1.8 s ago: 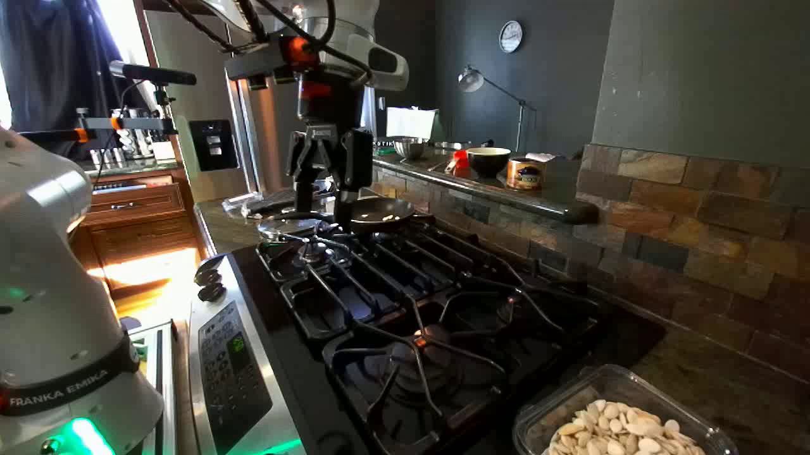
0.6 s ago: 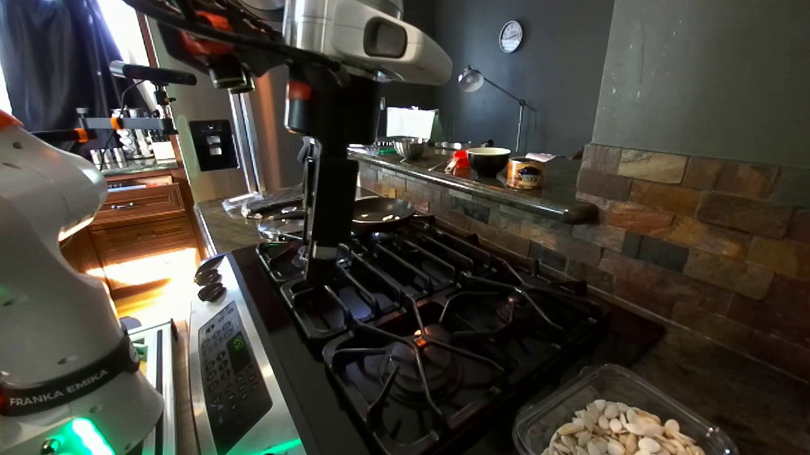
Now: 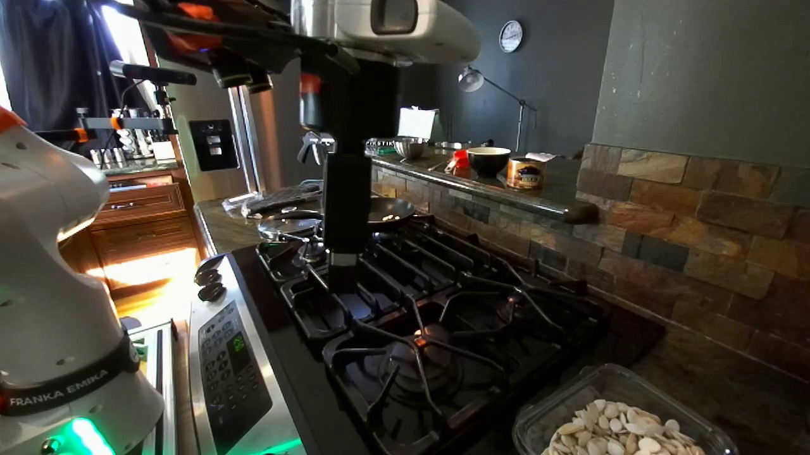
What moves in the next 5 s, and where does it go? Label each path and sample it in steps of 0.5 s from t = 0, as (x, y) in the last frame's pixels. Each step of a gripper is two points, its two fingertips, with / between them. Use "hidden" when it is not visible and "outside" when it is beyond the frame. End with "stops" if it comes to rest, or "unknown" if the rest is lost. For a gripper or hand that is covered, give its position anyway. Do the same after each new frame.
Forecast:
gripper: (344, 292)/(345, 250) (507, 332)/(481, 270) (528, 377)/(499, 304) (554, 446)/(534, 356) outside/(582, 384) outside/(610, 405) outside/(632, 401) outside/(629, 402) outside/(630, 408) (648, 445)/(640, 428) (645, 436)/(644, 433)

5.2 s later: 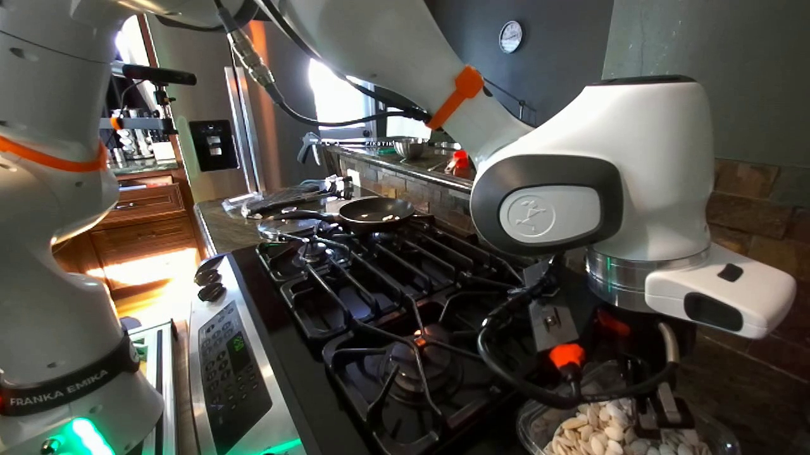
pale pumpkin seed: (630, 437) (631, 422) (607, 373) (573, 295) (526, 235) (482, 178) (483, 177) (474, 170) (458, 143) (443, 128) (443, 126)
gripper: (646, 435)/(645, 432) (656, 427)/(654, 424) (623, 386)/(621, 383) (591, 293)/(589, 291) (539, 209)/(538, 208) (494, 172)/(493, 171) (496, 178)/(494, 177) (480, 170)/(479, 170) (464, 134)/(463, 134) (442, 123)/(441, 124) (446, 122)/(444, 123)

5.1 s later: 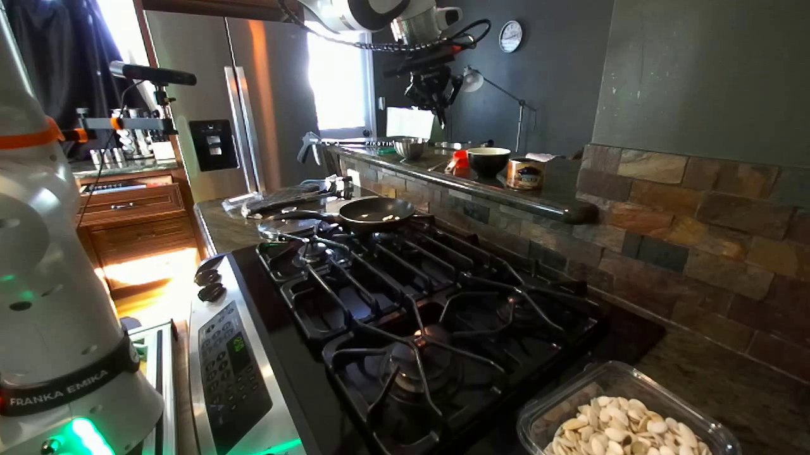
pale pumpkin seed: (443, 126) (441, 130) (444, 134) (448, 139) (452, 143) (455, 147) (457, 148) (458, 150) (459, 152) hidden hidden
gripper: (446, 122)/(445, 123) (444, 127)/(442, 127) (447, 133)/(445, 134) (453, 136)/(452, 136) (456, 144)/(455, 144) (457, 146)/(456, 146) (461, 147)/(460, 148) stops

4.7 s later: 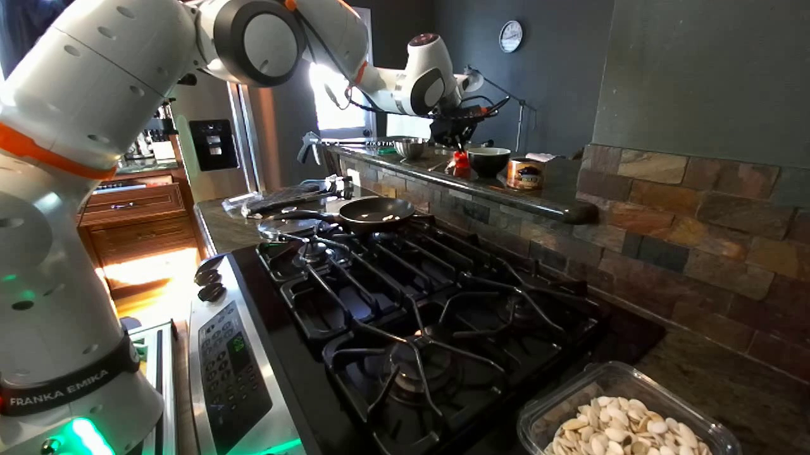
gripper: (463, 151)/(462, 152) (463, 150)/(462, 151) (463, 152)/(461, 153) (471, 145)/(453, 152) (472, 140)/(445, 149) (467, 144)/(438, 150) (465, 154)/(436, 156) (464, 157)/(436, 157) (458, 162)/(440, 162) stops

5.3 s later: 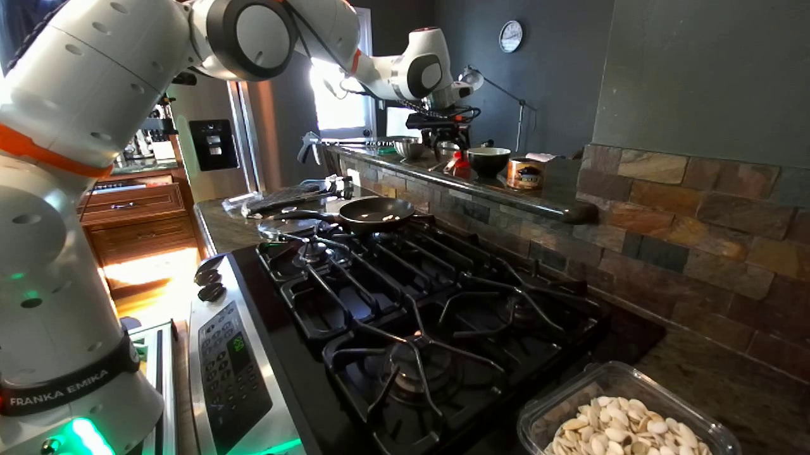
red measuring cup: (459, 162) (459, 161) (460, 158) (460, 153) (449, 148) (427, 143) (406, 139) (389, 142) (375, 148) (360, 154) (351, 157)
gripper: (464, 160)/(441, 160) (461, 162)/(448, 162) (458, 164)/(454, 164) (460, 159)/(456, 160) (452, 148)/(447, 148) (423, 141)/(418, 141) (401, 140)/(396, 140) (401, 139)/(396, 140) (378, 144)/(373, 144) (355, 151)/(351, 151) (341, 160)/(339, 160)

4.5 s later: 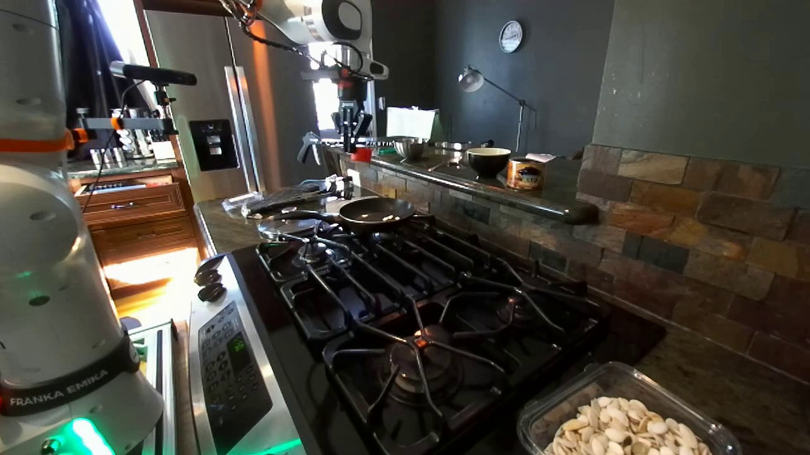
red measuring cup: (359, 154) (350, 158) (342, 161) (346, 162) (346, 160) (349, 155) (359, 147) (370, 140) (373, 138) (378, 133) (378, 123)
gripper: (354, 152)/(350, 152) (341, 161)/(338, 160) (331, 150)/(329, 152) (336, 152)/(333, 154) (336, 150)/(334, 153) (336, 146)/(334, 150) (352, 135)/(349, 140) (358, 127)/(356, 133) (361, 128)/(359, 133) (366, 122)/(363, 128) (366, 111)/(363, 117)

